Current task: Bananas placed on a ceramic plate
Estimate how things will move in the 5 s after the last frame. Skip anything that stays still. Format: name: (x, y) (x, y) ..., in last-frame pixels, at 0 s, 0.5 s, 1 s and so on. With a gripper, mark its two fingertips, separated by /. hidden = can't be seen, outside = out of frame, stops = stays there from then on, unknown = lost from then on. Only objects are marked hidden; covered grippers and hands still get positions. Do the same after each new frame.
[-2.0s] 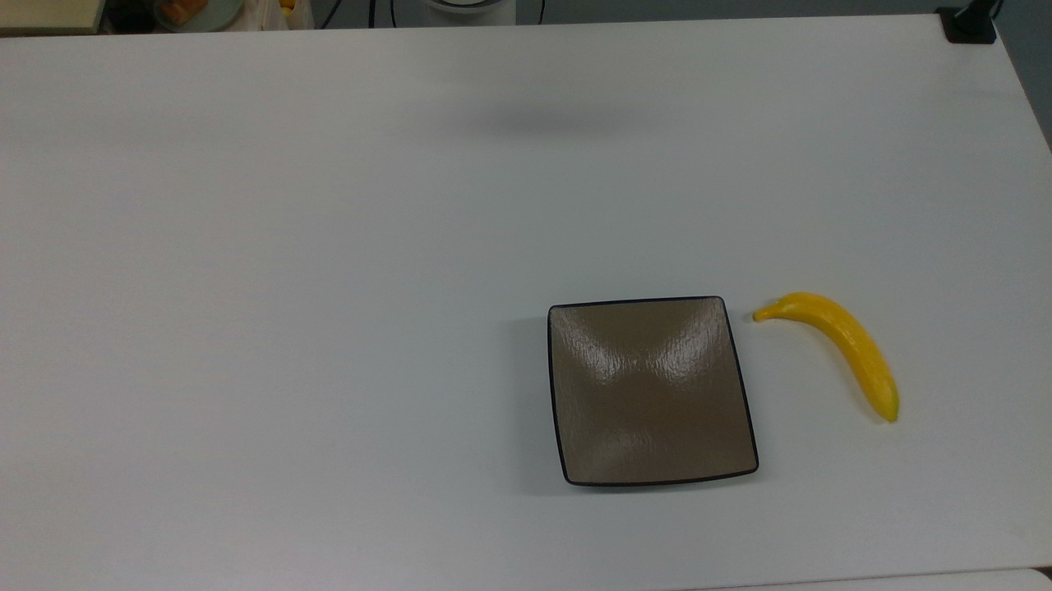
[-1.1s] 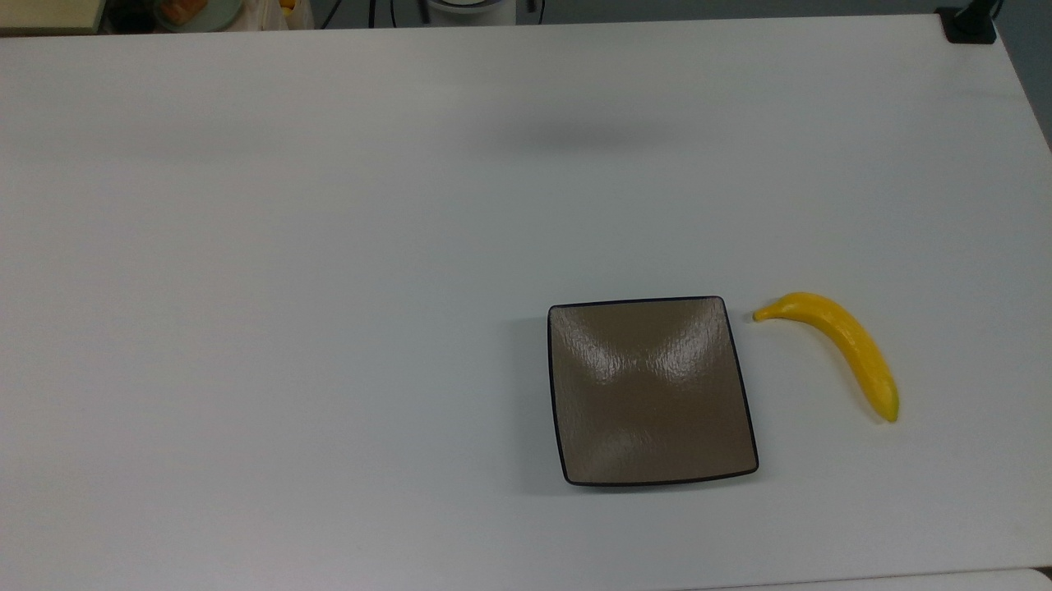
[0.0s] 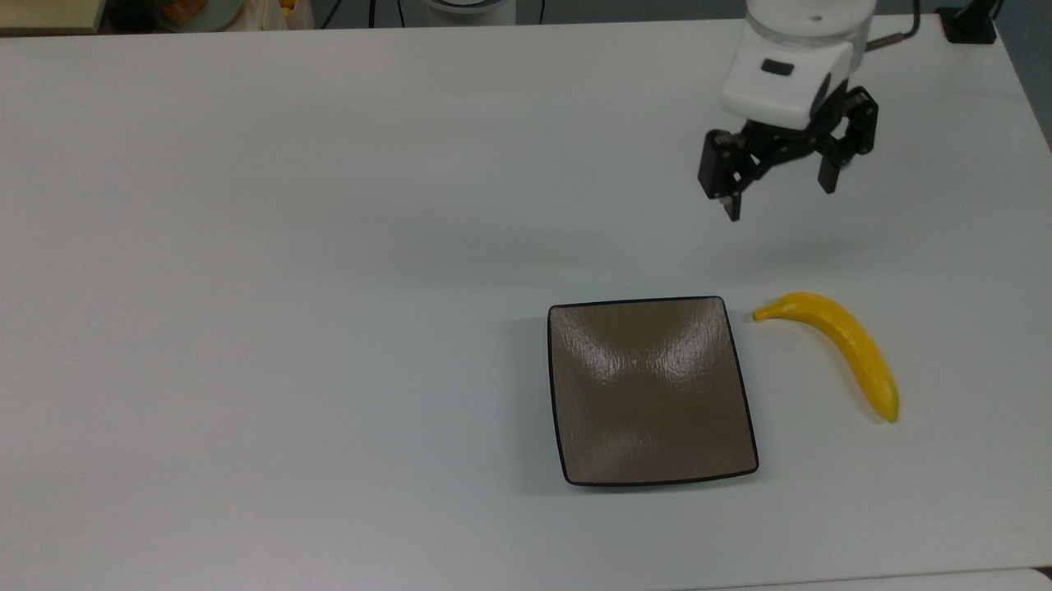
yellow banana: (845, 340) (845, 340) (845, 340) (845, 340) (845, 340) (845, 340) (845, 340) (845, 334) (891, 301) (873, 251) (794, 256)
gripper: (735, 212)/(820, 188) (784, 260)/(866, 238) (801, 296)/(874, 278) (808, 321)/(876, 301) (806, 337)/(868, 317) (814, 337)/(866, 320) (816, 337)/(861, 321) (832, 332)/(855, 324) (875, 306)/(901, 298) (881, 238)/(913, 229) (779, 252)/(811, 242)

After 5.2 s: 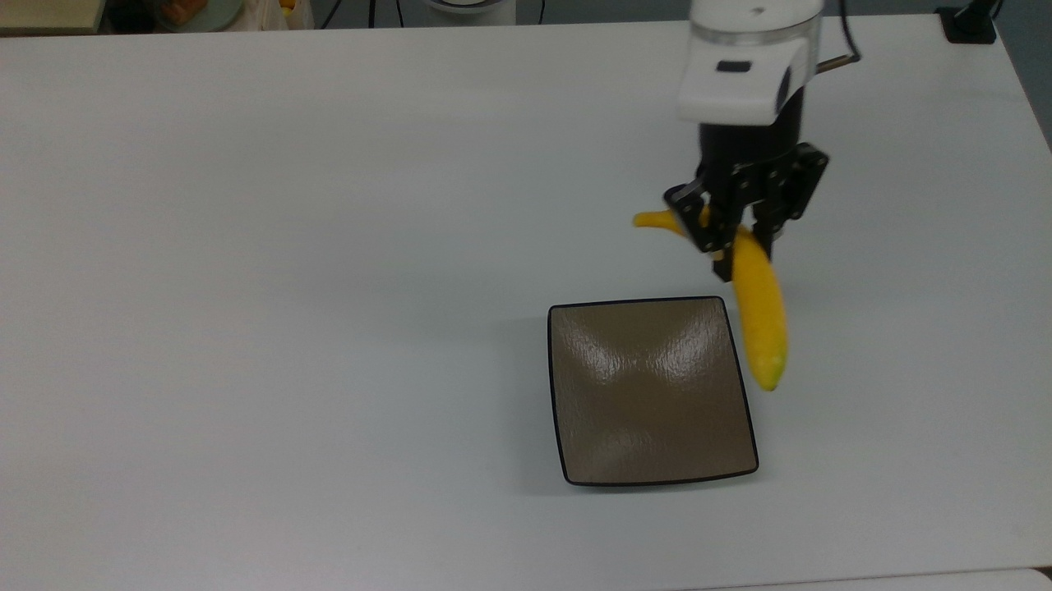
yellow banana: (740, 279) (686, 323) (658, 349) (649, 368) stops
gripper: (726, 274)/(758, 263) (674, 316)/(704, 305) (647, 345)/(674, 335) (640, 363)/(666, 353) (641, 374)/(667, 364) (641, 375)/(669, 365) (623, 375)/(690, 351) (631, 365)/(706, 342) (562, 141)/(655, 128) outside outside

